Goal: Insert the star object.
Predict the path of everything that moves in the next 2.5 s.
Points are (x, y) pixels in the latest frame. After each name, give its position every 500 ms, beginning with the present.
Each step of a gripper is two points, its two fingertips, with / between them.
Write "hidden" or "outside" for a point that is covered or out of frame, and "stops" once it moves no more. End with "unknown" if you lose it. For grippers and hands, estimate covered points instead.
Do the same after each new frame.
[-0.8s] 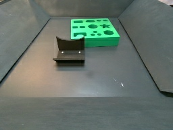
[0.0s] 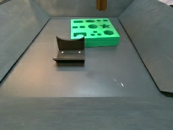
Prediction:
brown star peg: (102, 1) (102, 12) (104, 16) (106, 16) (105, 20) (102, 21)
robot gripper: outside (98, 12)/(107, 11) (100, 15)/(109, 15) (102, 17)/(112, 16) (101, 20)/(110, 19) (99, 22)/(108, 20)

